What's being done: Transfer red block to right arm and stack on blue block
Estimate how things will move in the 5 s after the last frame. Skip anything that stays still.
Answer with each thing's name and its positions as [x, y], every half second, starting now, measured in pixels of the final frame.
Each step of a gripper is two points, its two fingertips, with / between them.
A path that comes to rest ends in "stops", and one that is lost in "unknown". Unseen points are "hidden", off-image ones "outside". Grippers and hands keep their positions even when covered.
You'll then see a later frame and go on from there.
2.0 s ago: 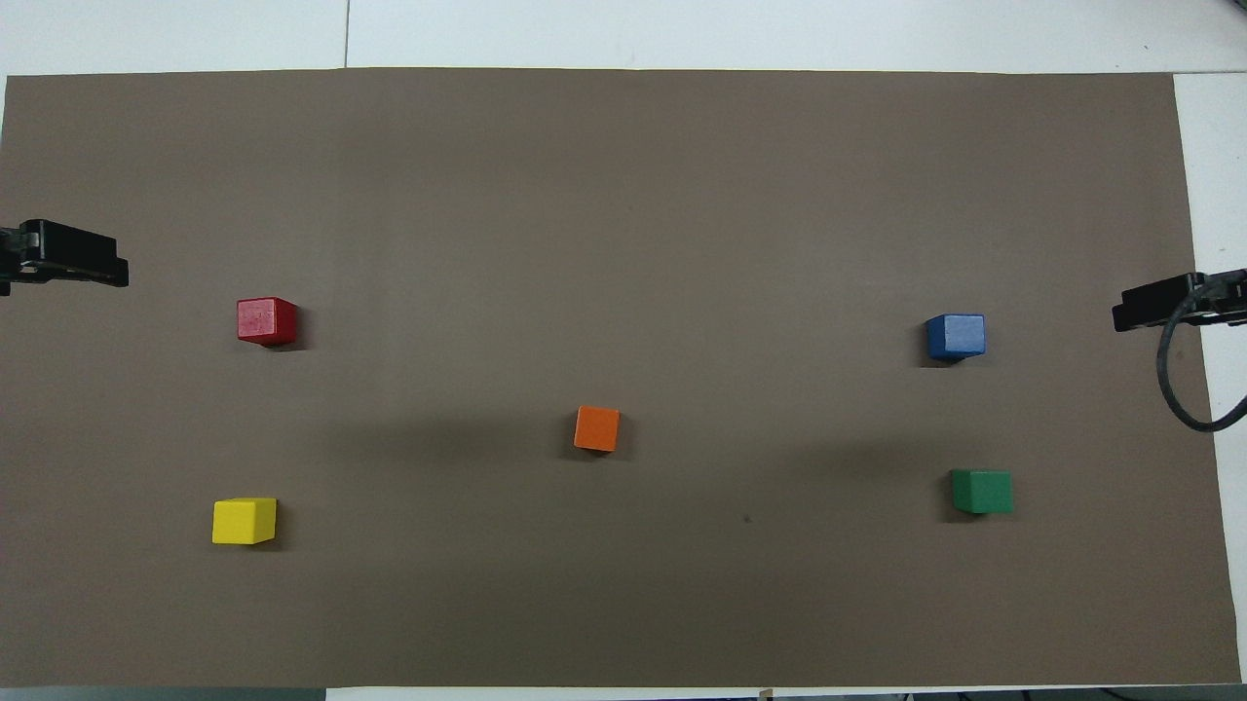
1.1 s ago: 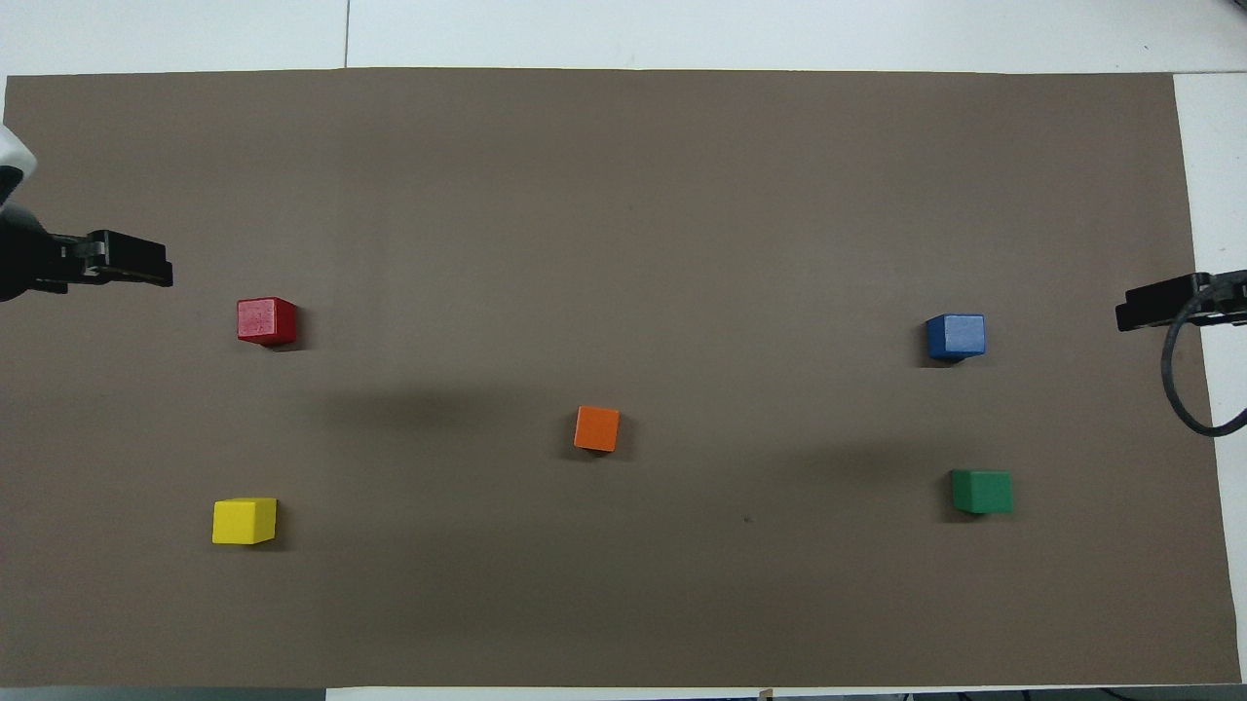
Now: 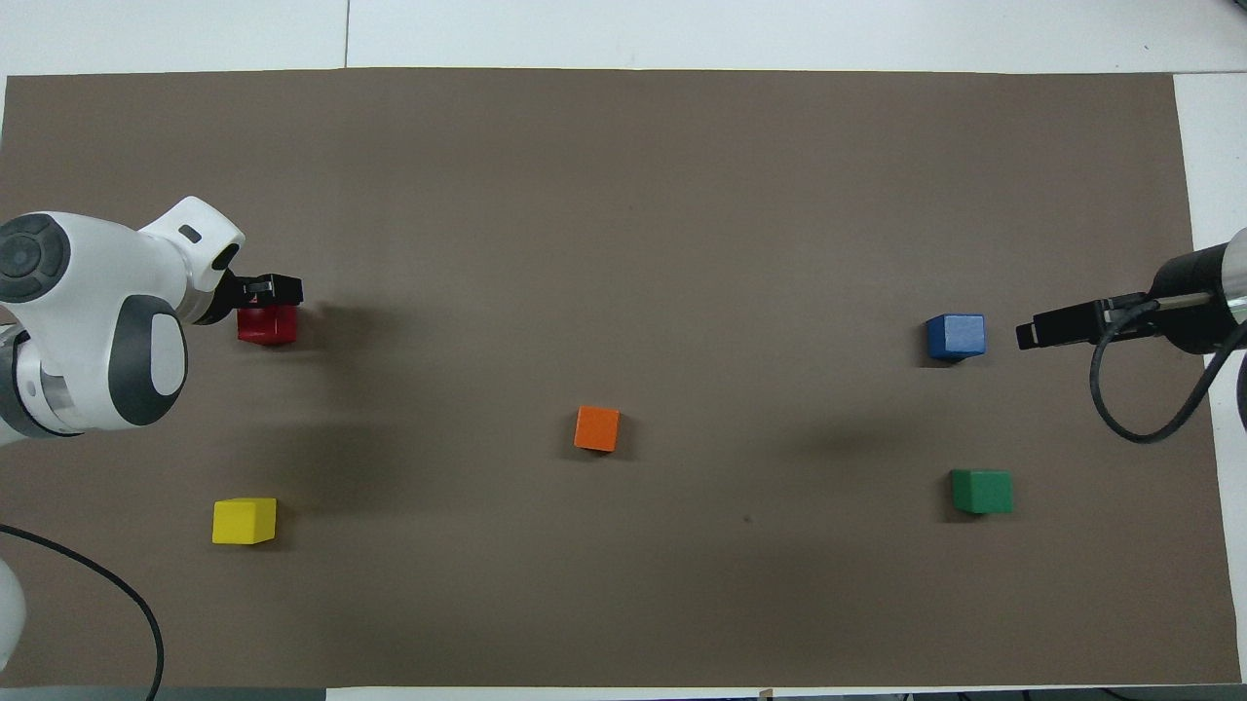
red block: [267, 321] [270, 324] [313, 331] [428, 335] [600, 356] [696, 401] [698, 432] [696, 445] [692, 448] [694, 442] [686, 426]
robot's left gripper: [290, 294]/[221, 302] [290, 316]/[251, 322] [340, 307]/[303, 336] [440, 308]/[420, 366] [642, 324]/[640, 386] [708, 362]/[712, 423] [710, 400]/[713, 460] [707, 408]/[710, 468] [704, 411]/[706, 471] [682, 386]/[688, 488] [559, 336]/[565, 440]
robot's right gripper: [1104, 327]/[1027, 336] [989, 341]/[947, 341] [909, 356]/[907, 348] [846, 400]/[883, 400] [744, 437]/[809, 448] [705, 454]/[784, 458] [692, 448]/[774, 454] [676, 452]/[738, 464] [672, 455]/[715, 463] [671, 449]/[714, 458] [665, 433]/[704, 442]

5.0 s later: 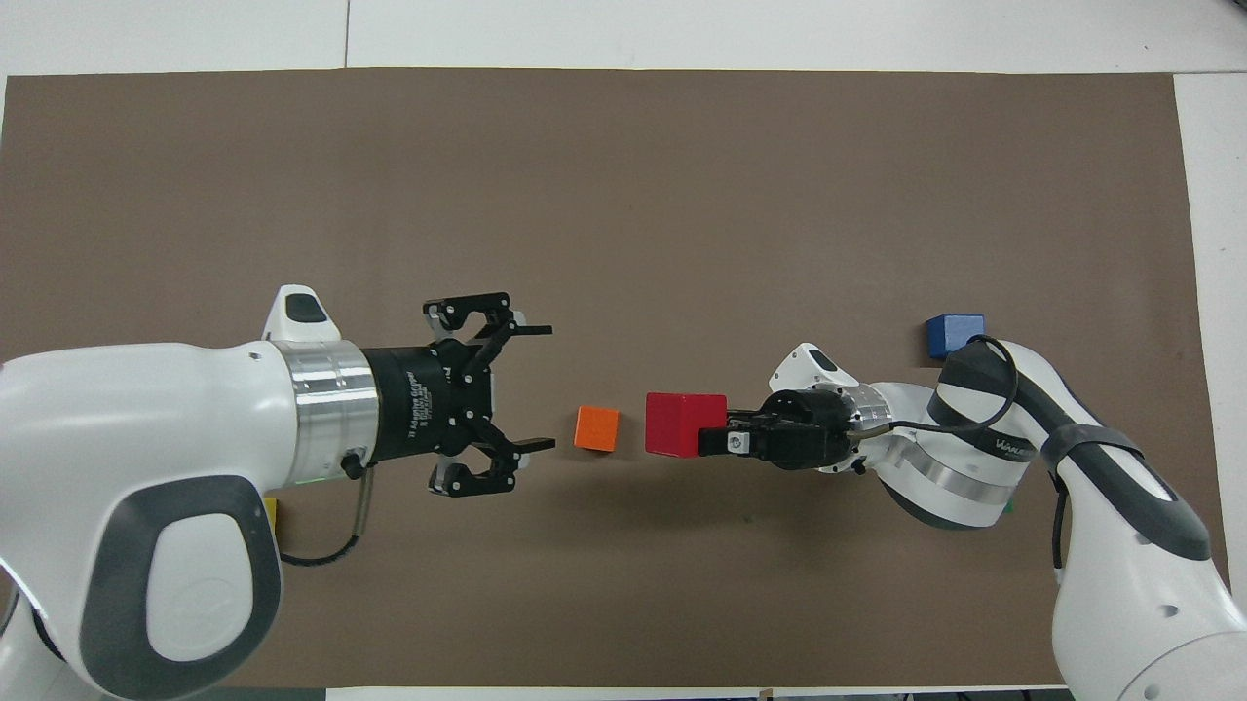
red block: [686, 425] [675, 412] [763, 420] [888, 399] [957, 358] [979, 345] [980, 337] stops
robot's left gripper: [547, 330]/[552, 434] [390, 282]/[389, 379] [272, 282]/[223, 355] [183, 264]/[84, 304] [172, 265]/[62, 275] [174, 253]/[66, 266] [143, 256]/[30, 271] [137, 261]/[23, 276] [146, 293]/[32, 308] [150, 320]/[35, 334] [156, 327]/[41, 340]
robot's right gripper: [664, 431]/[703, 440] [659, 418]/[680, 426] [754, 428]/[762, 439] [891, 407]/[875, 420] [986, 360]/[944, 367] [1009, 356]/[961, 356] [1001, 344]/[957, 342] [990, 346]/[946, 344] [990, 347]/[947, 346] [997, 345]/[944, 342] [1046, 322]/[966, 324]

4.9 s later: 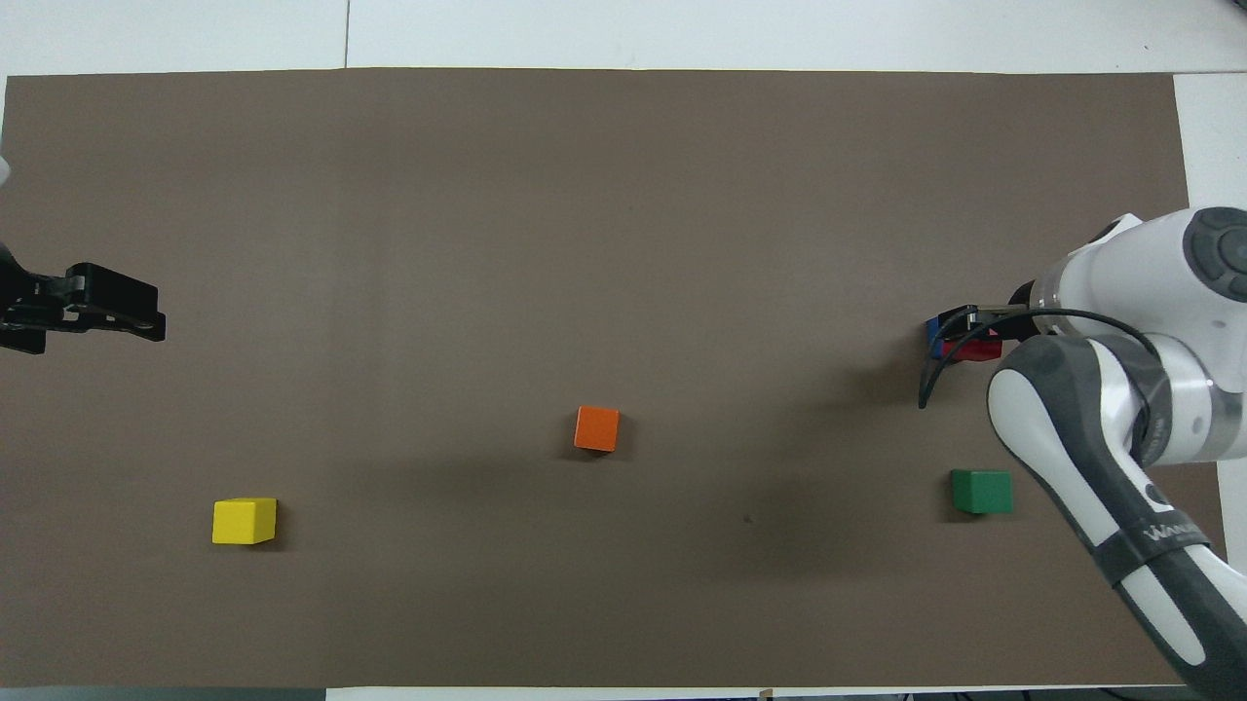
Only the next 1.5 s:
robot's right gripper: [1024, 335]/[948, 333] [1150, 303]/[1052, 316] [1231, 359]/[1123, 375] [1232, 339]/[1125, 353]

